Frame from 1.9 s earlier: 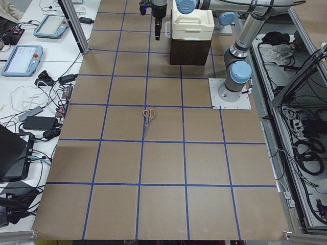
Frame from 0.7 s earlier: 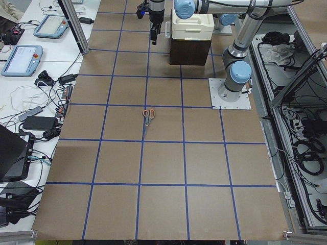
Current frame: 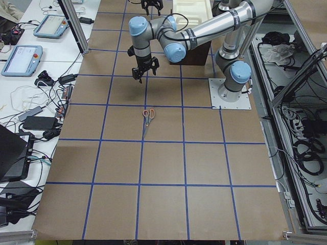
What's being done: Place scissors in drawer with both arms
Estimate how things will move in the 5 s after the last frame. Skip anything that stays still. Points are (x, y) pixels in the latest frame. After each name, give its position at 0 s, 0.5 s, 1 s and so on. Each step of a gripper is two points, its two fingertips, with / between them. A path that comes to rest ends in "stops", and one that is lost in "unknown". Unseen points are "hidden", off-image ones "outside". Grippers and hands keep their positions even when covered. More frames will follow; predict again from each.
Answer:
wooden drawer with white handle: (181, 33) (181, 33) (181, 33) (181, 33) (180, 33) (178, 33) (176, 33) (174, 33) (171, 33) (167, 34) (165, 34)
robot's left gripper: (142, 82)/(154, 75) (138, 103)/(153, 99) (138, 114)/(152, 115) (140, 120)/(154, 121) (142, 122)/(156, 123) (142, 121)/(156, 123) (143, 121)/(156, 122) (145, 122)/(155, 122) (147, 122)/(153, 123) (147, 122)/(151, 122) (145, 121)/(149, 121)
robot's right gripper: (160, 17)/(150, 16) (164, 21)/(154, 24) (168, 26)/(157, 31) (169, 28)/(159, 33) (169, 29)/(161, 34) (168, 30)/(160, 35) (165, 31)/(158, 34) (161, 31)/(154, 34) (157, 32)/(151, 35) (154, 33)/(148, 36) (152, 34)/(146, 36)

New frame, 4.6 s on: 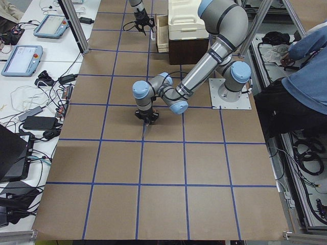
orange-handled scissors: (147, 119) (144, 113) (141, 106) (139, 100) (137, 93) (136, 85) (138, 71) (141, 57) (144, 43) (149, 34) (153, 28)
wooden drawer with white handle: (167, 34) (165, 34) (163, 34) (161, 34) stops
robot's left gripper: (147, 122)/(151, 122) (144, 120)/(149, 121) (140, 115)/(145, 116) (138, 103)/(143, 104) (137, 93)/(142, 94) (136, 88)/(141, 88) (136, 79)/(142, 79) (138, 62)/(143, 63) (143, 48)/(147, 48) (148, 37)/(153, 37) (152, 30)/(156, 29)
robot's right gripper: (154, 33)/(147, 36) (152, 34)/(145, 36) (150, 33)/(143, 36) (147, 33)/(140, 35) (145, 32)/(138, 34) (144, 31)/(138, 33) (143, 23)/(136, 24) (151, 3)/(139, 3) outside outside outside

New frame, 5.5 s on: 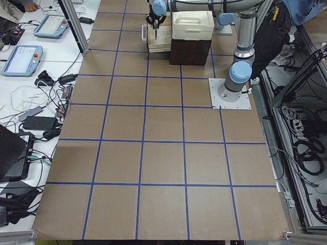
orange-handled scissors: (156, 26) (157, 28) (158, 30) (159, 32) stops
robot's left gripper: (154, 29)/(158, 29) (156, 31)/(160, 31) (157, 34)/(161, 33) (158, 35)/(162, 35) (157, 36)/(162, 35) (154, 32)/(163, 32) (150, 29)/(159, 29) (143, 31)/(153, 30) (141, 33)/(151, 29) (147, 35)/(153, 26) (152, 36)/(154, 26)

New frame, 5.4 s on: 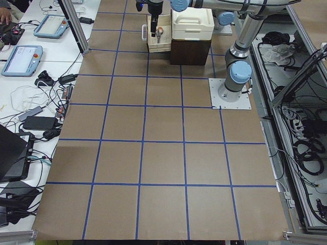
robot's left gripper: (153, 37)/(155, 27) (155, 38)/(157, 29) (155, 40)/(157, 31) (156, 44)/(158, 35) (152, 43)/(153, 34) (150, 44)/(152, 35) (149, 43)/(149, 34) (149, 41)/(149, 32) (150, 41)/(150, 31) (150, 43)/(150, 34) (152, 43)/(152, 34)

